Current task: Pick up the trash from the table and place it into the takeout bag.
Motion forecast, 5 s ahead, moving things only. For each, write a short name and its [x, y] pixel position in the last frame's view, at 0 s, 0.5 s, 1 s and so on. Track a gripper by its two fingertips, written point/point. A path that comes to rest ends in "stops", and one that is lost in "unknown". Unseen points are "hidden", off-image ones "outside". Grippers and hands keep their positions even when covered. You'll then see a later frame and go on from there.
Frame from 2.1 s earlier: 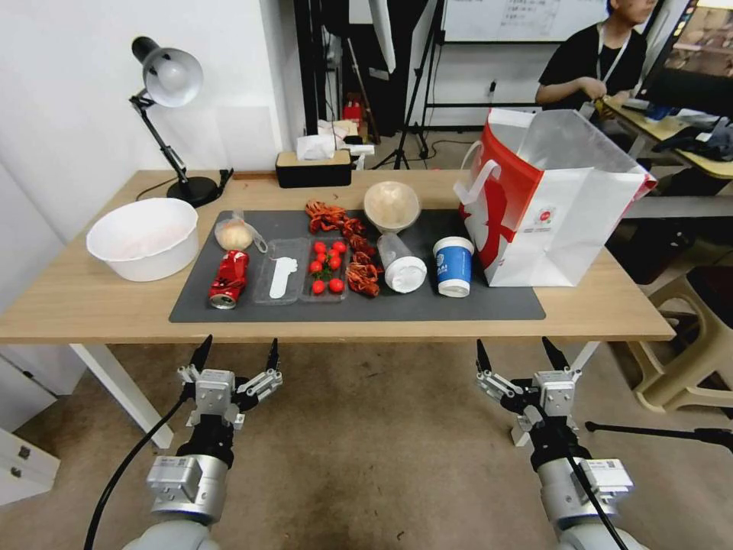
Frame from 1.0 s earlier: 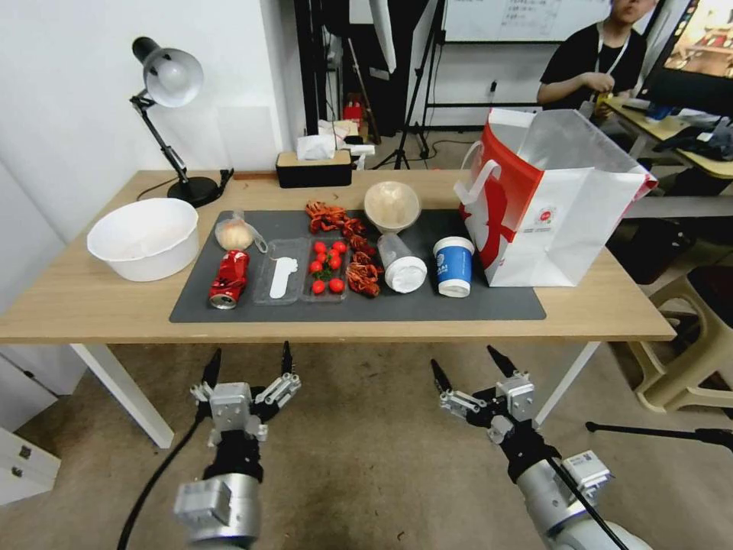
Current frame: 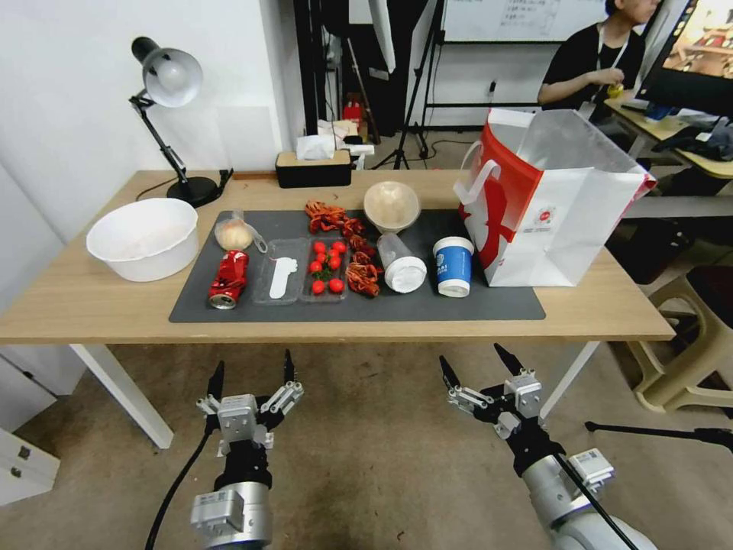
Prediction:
blue paper cup: [454, 266] [454, 266] [454, 266] [454, 266] [454, 263] [458, 248] [463, 233] [467, 219] [471, 204] hidden hidden
robot's left gripper: [226, 362]/[289, 351] [215, 352]/[277, 347] [228, 349]/[288, 349] [230, 349]/[290, 349] [222, 348]/[282, 347] [219, 350]/[279, 348] [218, 351]/[278, 348] [217, 352]/[277, 349] [217, 352]/[277, 349] [216, 351]/[277, 348] [208, 349]/[271, 346]
robot's right gripper: [496, 343]/[443, 355] [497, 341]/[444, 352] [510, 291]/[456, 300] [506, 262]/[454, 268] [487, 261]/[440, 266] [479, 271]/[433, 275] [470, 277]/[431, 279] [454, 277]/[442, 277] [451, 276]/[449, 276] [466, 224]/[463, 225] [580, 123]/[552, 123]

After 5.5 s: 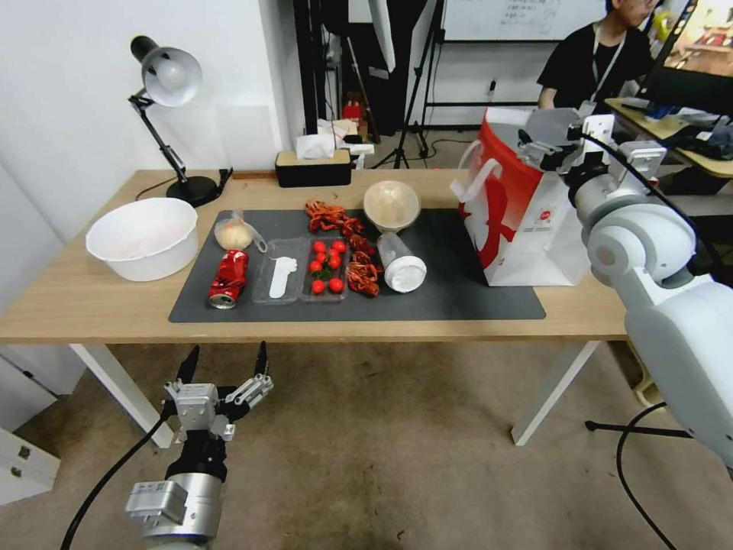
clear plastic cup with white lid: [401, 264] [401, 264] [401, 264] [401, 264] [401, 264] [401, 264] [399, 263] [401, 260] [403, 259] [478, 178] [553, 97]
robot's right gripper: [593, 130]/[534, 132] [555, 126]/[496, 132] [515, 202]/[461, 213] [515, 271]/[462, 280] [491, 279]/[441, 285] [449, 238]/[402, 244] [430, 248]/[387, 254] [428, 260]/[385, 265] [421, 263]/[388, 267] [426, 256]/[393, 260] [559, 106]/[512, 110]

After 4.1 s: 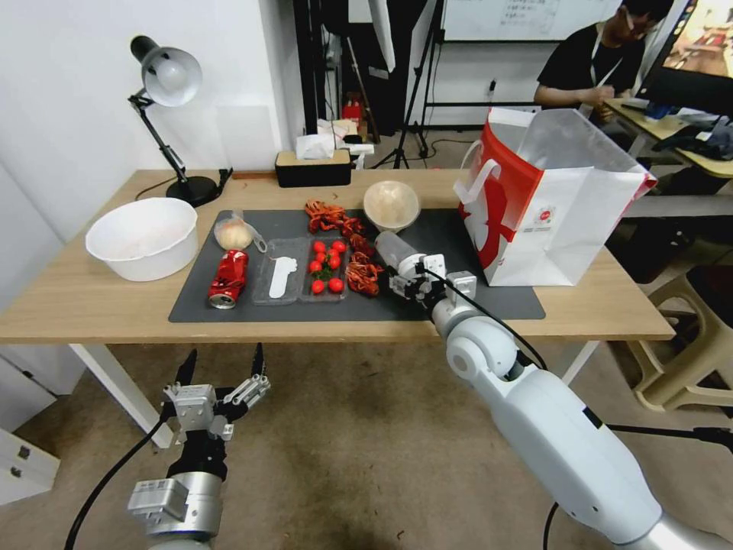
clear plastic cup with white lid: [403, 259] [497, 158] [553, 97] hidden hidden hidden hidden hidden hidden hidden hidden
robot's right gripper: [420, 263]/[388, 267] [436, 238]/[402, 244] [583, 102]/[534, 105] [598, 120]/[536, 122] [542, 137]/[483, 140] [511, 239]/[456, 250] [510, 308]/[459, 314] [505, 324]/[455, 330] [488, 284]/[443, 280] [433, 237]/[403, 213] [415, 237]/[393, 204]

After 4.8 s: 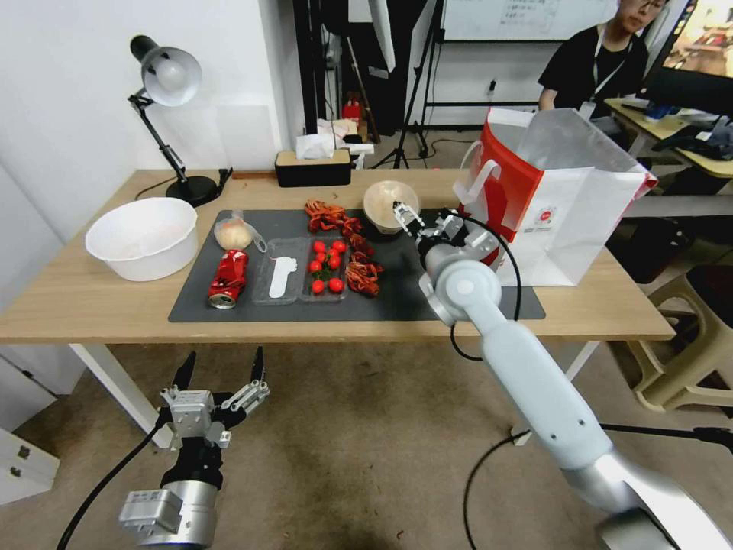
beige paper bowl: [392, 206] [392, 206] [392, 206] [389, 204] [393, 167] [480, 80] [559, 95] hidden hidden hidden hidden
robot's right gripper: [422, 232]/[398, 200] [405, 237]/[385, 203] [398, 228]/[385, 202] [398, 223]/[395, 217] [405, 191]/[405, 191] [450, 130]/[449, 130] [570, 116]/[562, 114] [583, 130]/[539, 121] [563, 116]/[503, 104] [505, 191]/[449, 201] [502, 287]/[452, 298]

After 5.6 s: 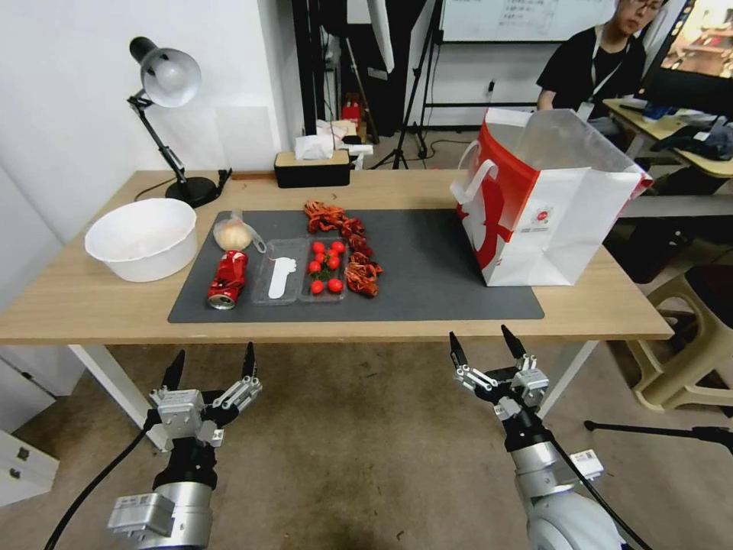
crushed red soda can: [228, 280] [228, 280] [228, 280] [228, 280] [226, 279] [222, 277] [219, 276] [275, 184] [395, 112] hidden hidden
robot's left gripper: [186, 352]/[251, 344] [161, 322]/[220, 313] [169, 270]/[221, 270] [190, 272]/[236, 271] [204, 273]/[246, 269] [212, 283]/[247, 277] [220, 280]/[238, 277] [241, 214]/[258, 211] [396, 111]/[417, 110] [533, 77]/[560, 78] [569, 110]/[599, 124]
robot's right gripper: [504, 325]/[454, 332] [492, 328]/[443, 336] [486, 338]/[436, 348] [487, 341]/[437, 351] [488, 343]/[438, 352] [491, 345]/[441, 354] [491, 345]/[442, 354] [489, 345]/[439, 353] [488, 345]/[437, 353] [488, 355]/[436, 363] [490, 359]/[438, 366]

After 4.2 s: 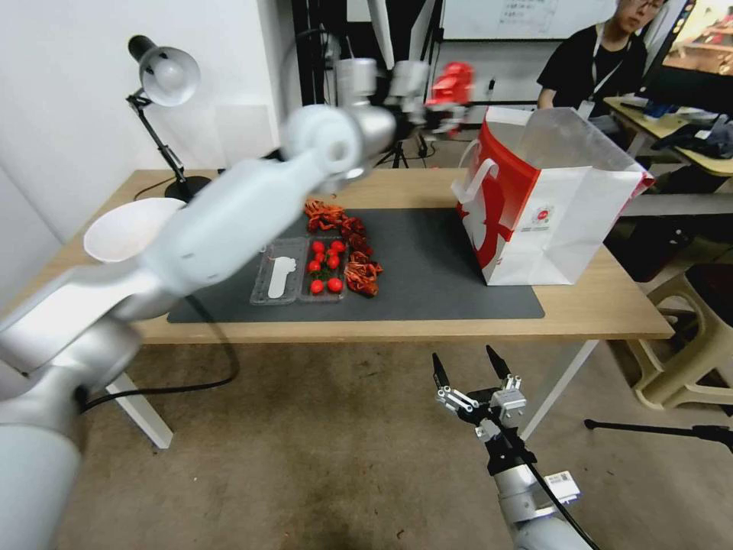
robot's left gripper: [458, 103]/[481, 103] [569, 87]/[595, 93] [564, 107]/[607, 126] [554, 95]/[611, 117] [507, 95]/[561, 111] [310, 155]/[354, 166] [219, 251]/[271, 255] [182, 307]/[238, 301] [194, 264]/[245, 267] [197, 228]/[246, 235] [219, 213]/[261, 223]
robot's right gripper: [488, 346]/[437, 353] [490, 358]/[438, 365] [490, 360]/[438, 367] [490, 362]/[438, 369] [493, 362]/[441, 369] [484, 357]/[432, 366] [480, 359]/[428, 369] [478, 361]/[425, 372] [476, 357]/[423, 368] [473, 358]/[421, 369] [480, 357]/[428, 368]

